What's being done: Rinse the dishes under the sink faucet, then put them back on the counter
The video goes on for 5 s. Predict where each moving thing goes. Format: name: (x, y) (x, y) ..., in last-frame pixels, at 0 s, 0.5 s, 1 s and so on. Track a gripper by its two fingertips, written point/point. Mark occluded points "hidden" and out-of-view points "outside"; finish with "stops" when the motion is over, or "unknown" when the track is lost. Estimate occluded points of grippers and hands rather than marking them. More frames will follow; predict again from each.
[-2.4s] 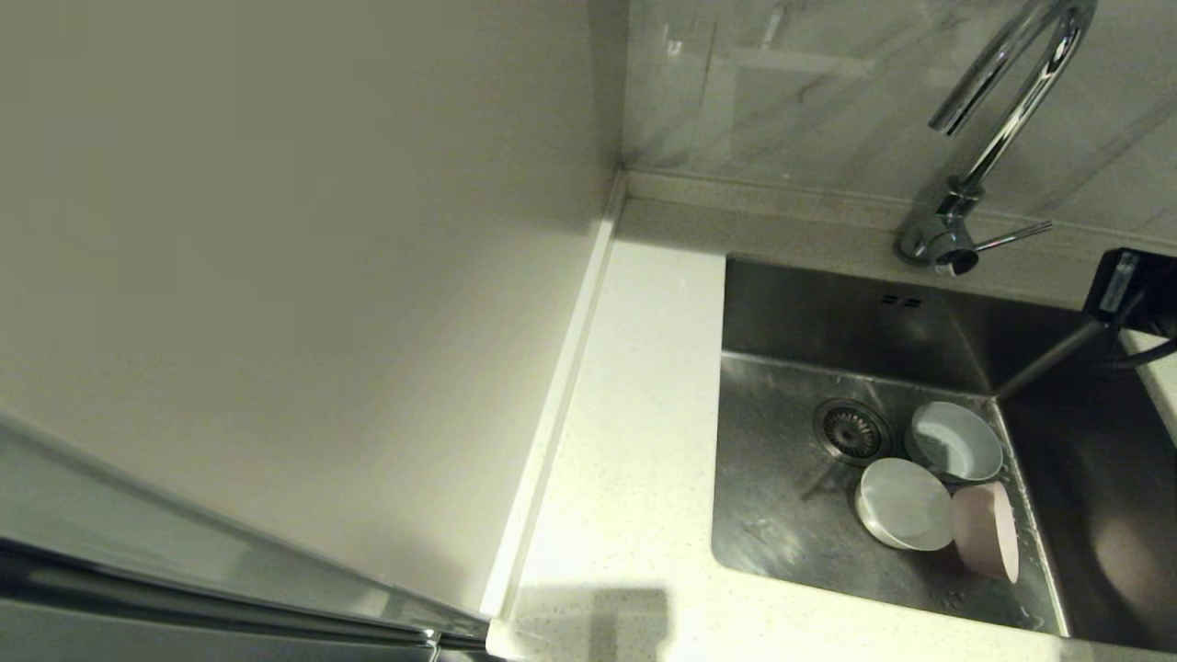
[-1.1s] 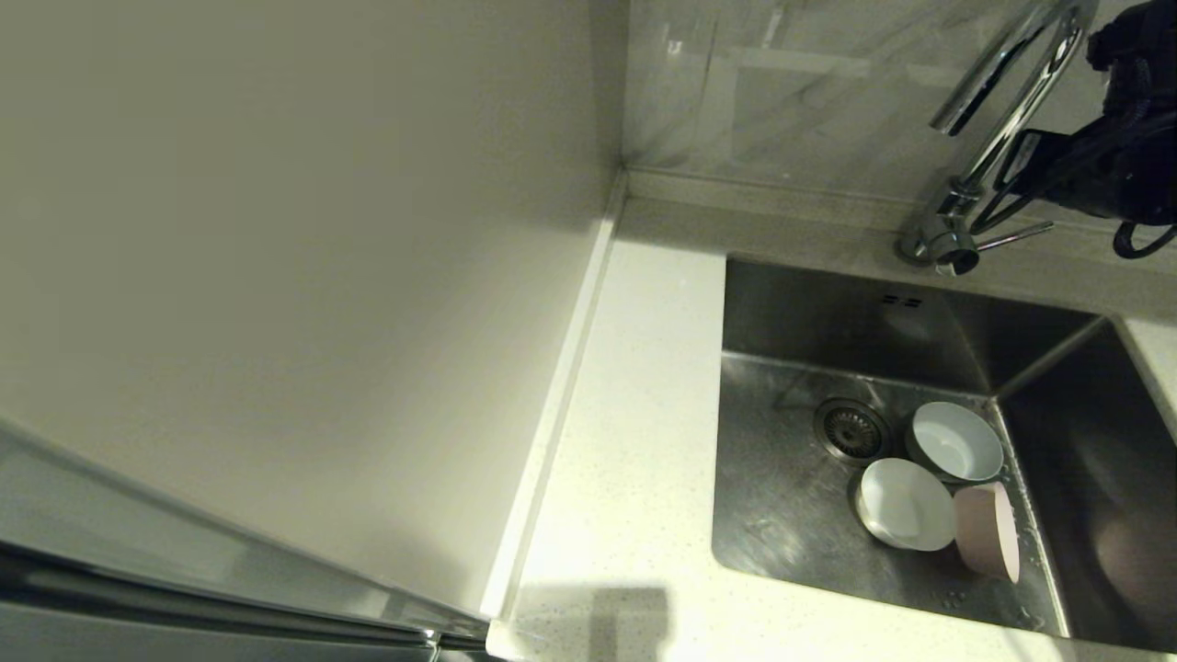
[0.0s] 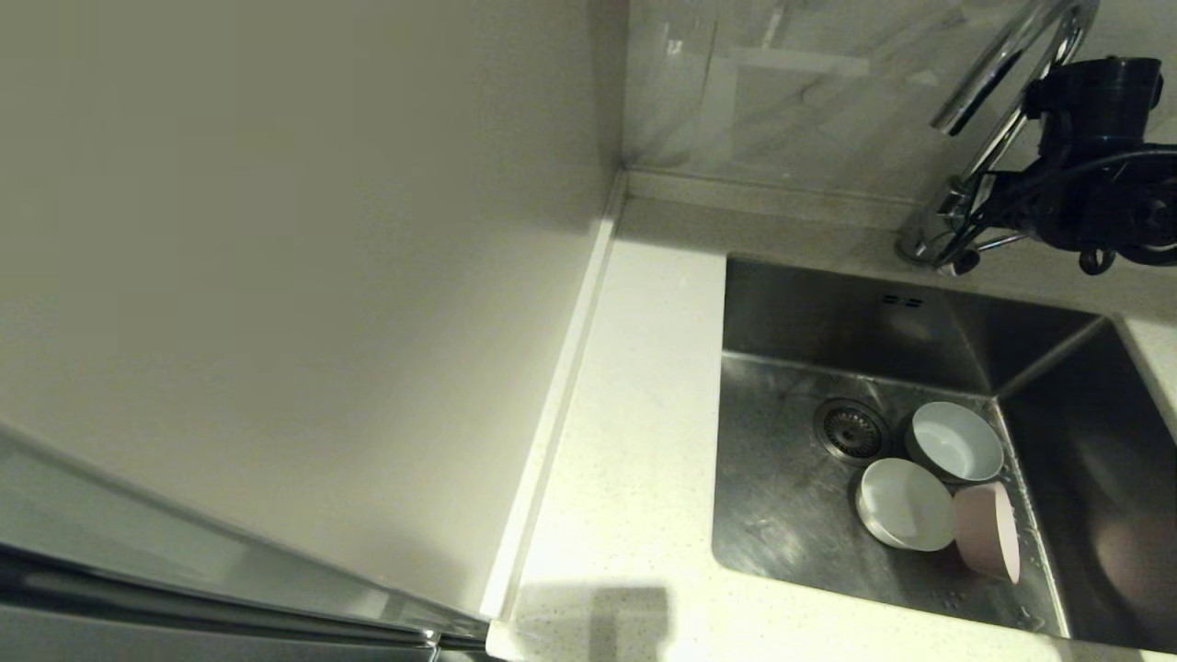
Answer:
robot's right gripper: (1021, 205)/(1023, 206) (1036, 235)/(1038, 235) (1049, 219)/(1052, 219) (1020, 205)/(1023, 205) (1023, 232)/(1025, 232) (1052, 245)/(1055, 245) (1150, 225)/(1153, 225) outside outside outside outside

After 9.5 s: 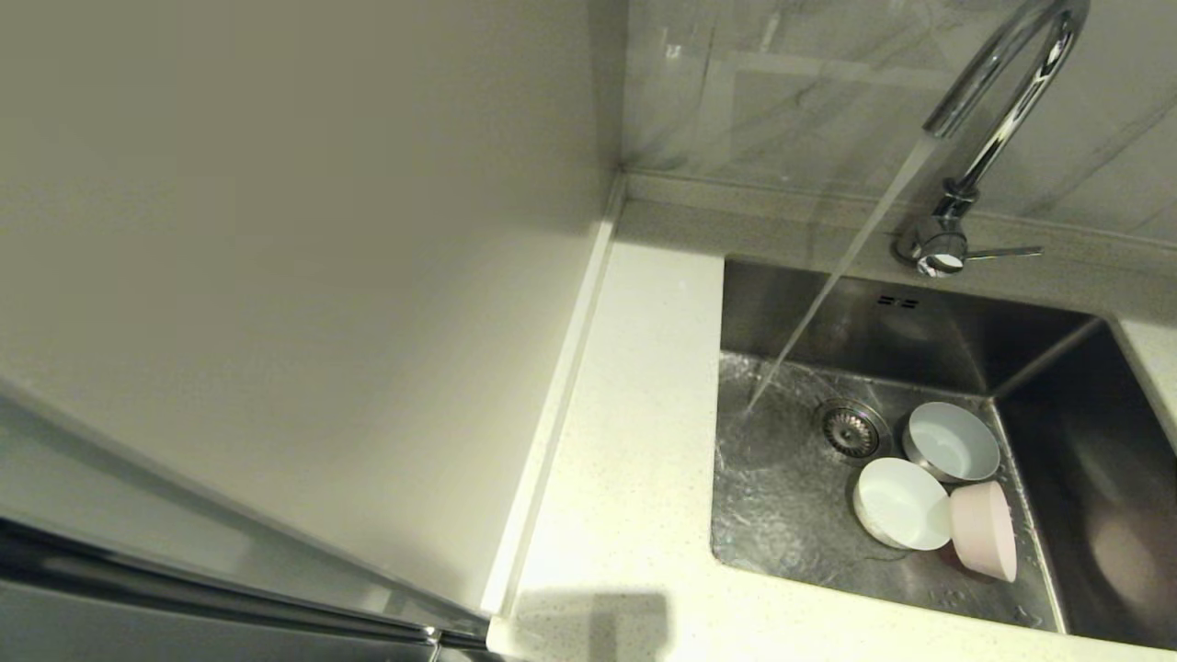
robot's right gripper: outside outside outside outside (1110, 430)/(1112, 431) (1036, 317)/(1038, 319) (1046, 302)/(1048, 303) (1019, 287)/(1020, 288) (1001, 282)/(1003, 283) (1002, 274)/(1003, 275) (999, 259)/(1000, 260)

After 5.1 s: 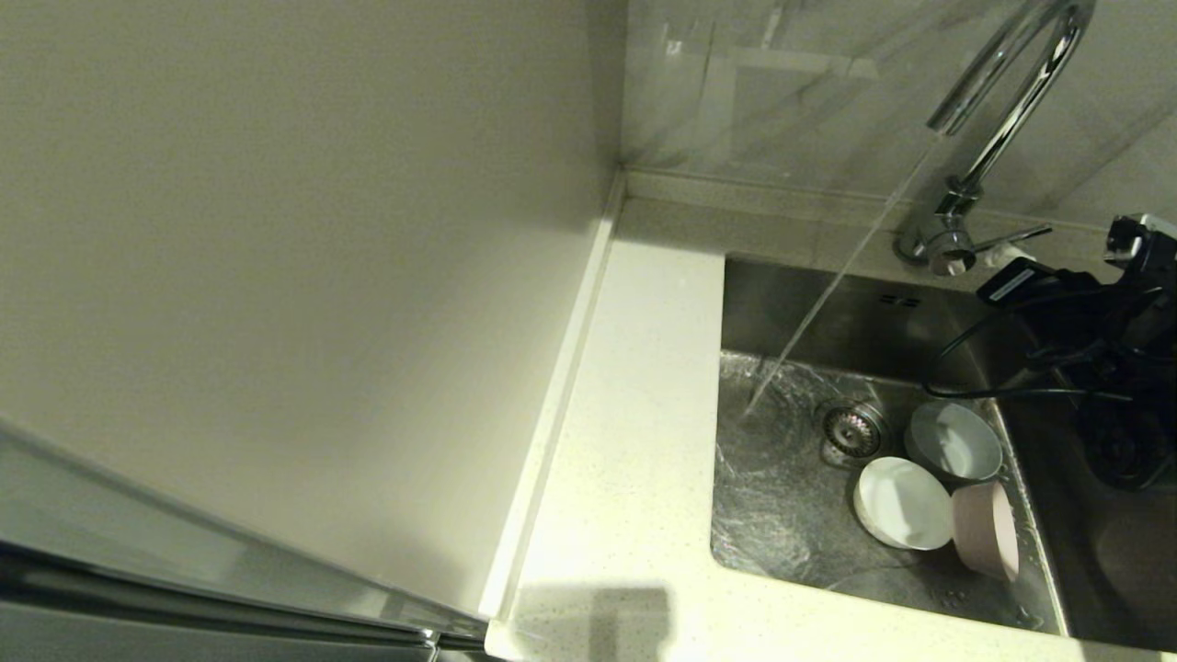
robot's right gripper: (997, 255)/(999, 255) (1012, 260)/(1014, 260) (1110, 311)/(1112, 312) outside outside outside (1124, 422)/(1126, 421) (1024, 447)/(1066, 436) (948, 420)/(1028, 429) (916, 414)/(994, 417) (901, 415)/(977, 414)

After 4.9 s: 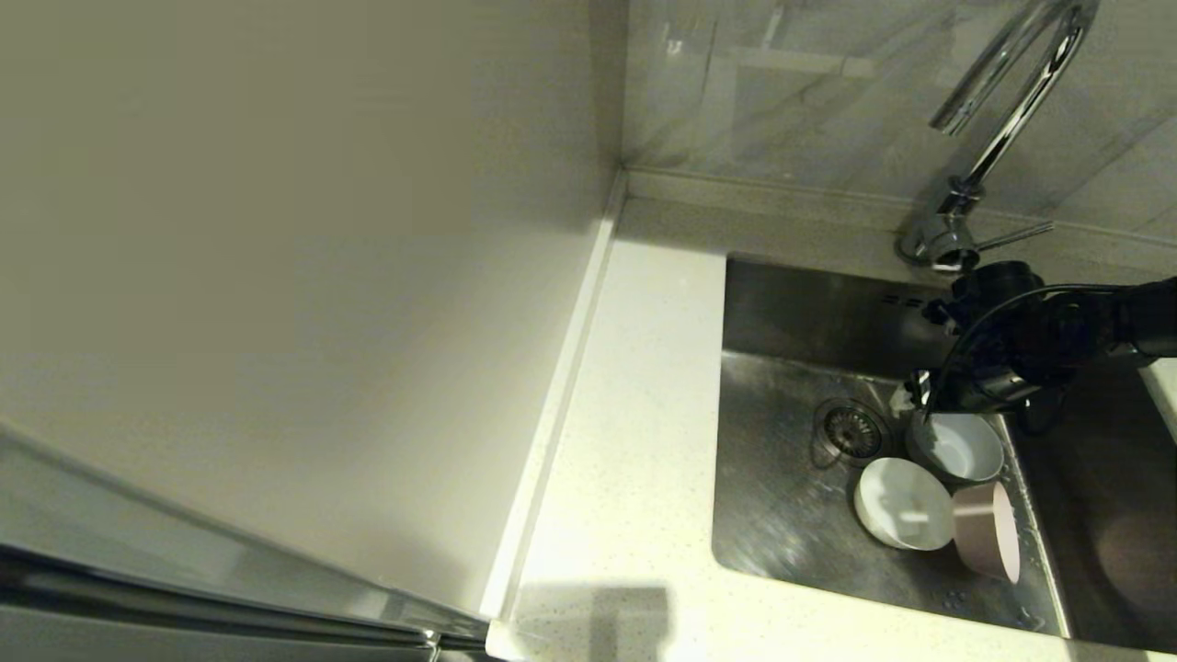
light blue bowl: (954, 443) (954, 443) (958, 443) (961, 443) (965, 445) (988, 435) (1004, 399) (988, 334) (973, 269) (972, 295) (1027, 255)
robot's right gripper: (900, 410)/(976, 410) (902, 423)/(977, 423) (896, 430)/(970, 429) (904, 438)/(955, 437) (927, 441)/(929, 441) (938, 424)/(939, 424) (978, 423)/(980, 423) (954, 354)/(956, 355) (982, 205)/(982, 208) (1005, 235)/(1005, 237) (1056, 198)/(1056, 201)

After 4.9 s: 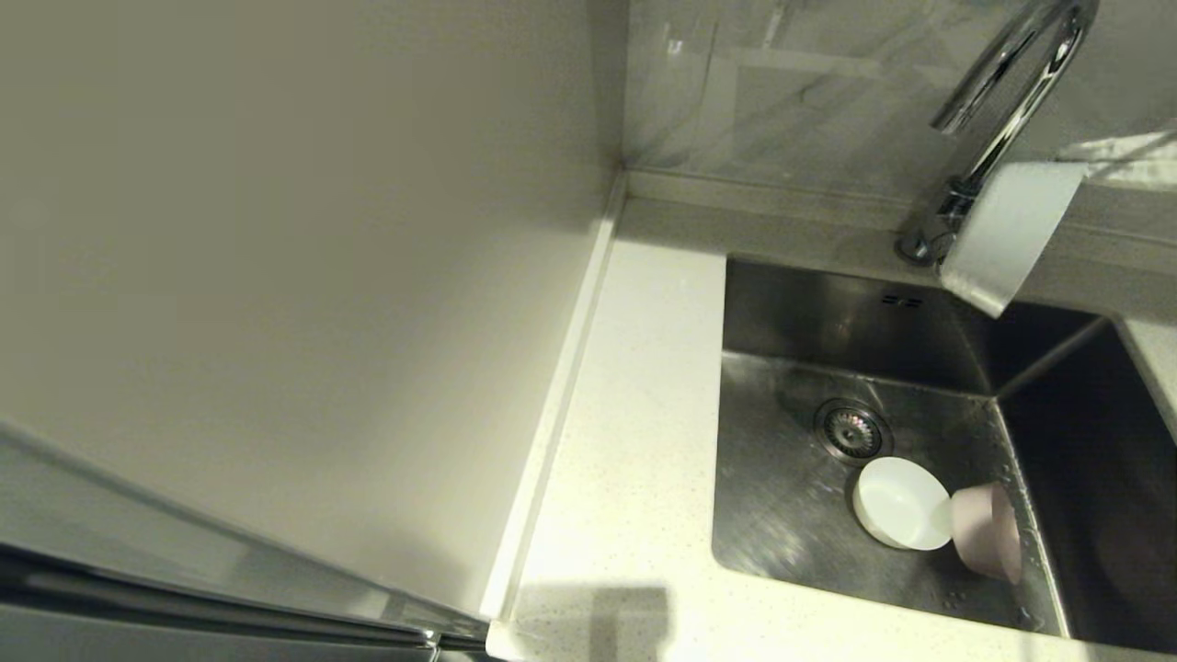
light blue bowl: (1010, 234) (1141, 399) hidden hidden hidden hidden hidden hidden hidden hidden hidden
robot's right gripper: (1055, 169)/(1054, 172) (1140, 344)/(1141, 346) outside outside outside outside outside (1175, 330)/outside (1038, 374)/(1127, 346) (1020, 489)/(1106, 460) (1004, 501)/(1107, 506)

